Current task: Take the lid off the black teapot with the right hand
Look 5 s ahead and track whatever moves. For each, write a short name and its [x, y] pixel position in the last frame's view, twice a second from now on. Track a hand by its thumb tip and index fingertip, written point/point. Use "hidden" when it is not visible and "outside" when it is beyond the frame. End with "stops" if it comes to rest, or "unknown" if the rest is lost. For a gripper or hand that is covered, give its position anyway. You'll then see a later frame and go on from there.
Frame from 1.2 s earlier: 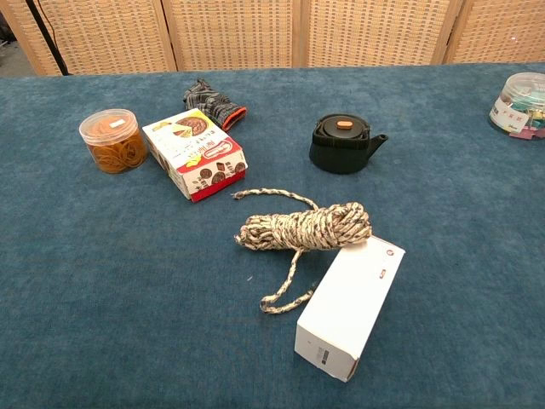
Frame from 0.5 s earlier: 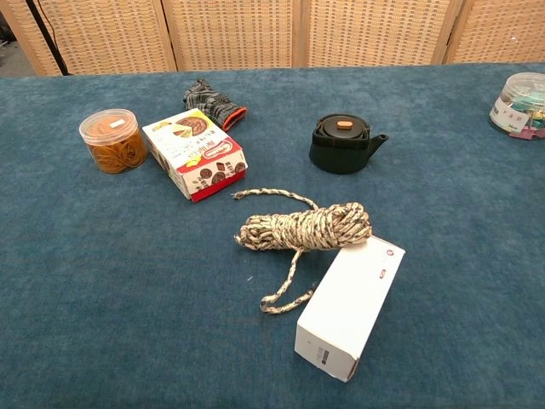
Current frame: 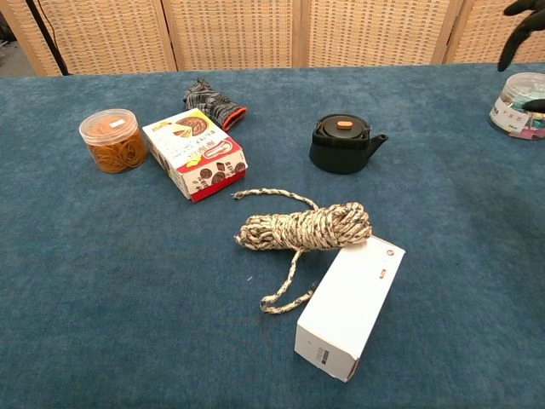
black teapot lid with orange knob: [343, 128] [343, 128] [343, 128] [343, 128] [343, 128] [343, 128] [343, 128] [343, 128] [344, 108] [382, 99] [440, 132]
right robot hand: [524, 106]/[501, 69] [418, 109]/[406, 89] [372, 108]/[365, 93] [350, 122]/[345, 108] [347, 127]/[344, 114] [344, 130]/[342, 119] [344, 130]/[342, 121] [343, 130]/[340, 121] [345, 109]/[342, 100] [384, 100]/[380, 90] [444, 133]/[436, 118]

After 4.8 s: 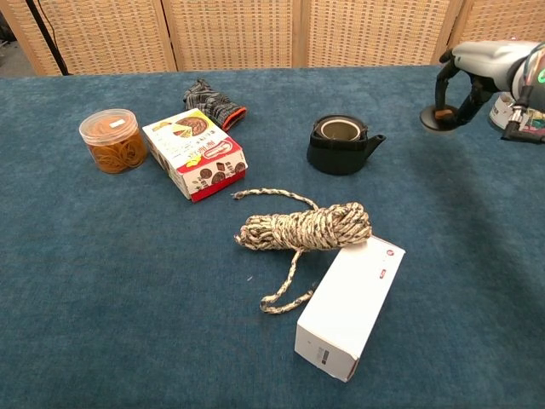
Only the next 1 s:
black teapot lid with orange knob: [440, 118] [440, 158] [440, 161]
right robot hand: [445, 120]/[439, 109] [442, 158]/[429, 137] [487, 138]/[460, 54]

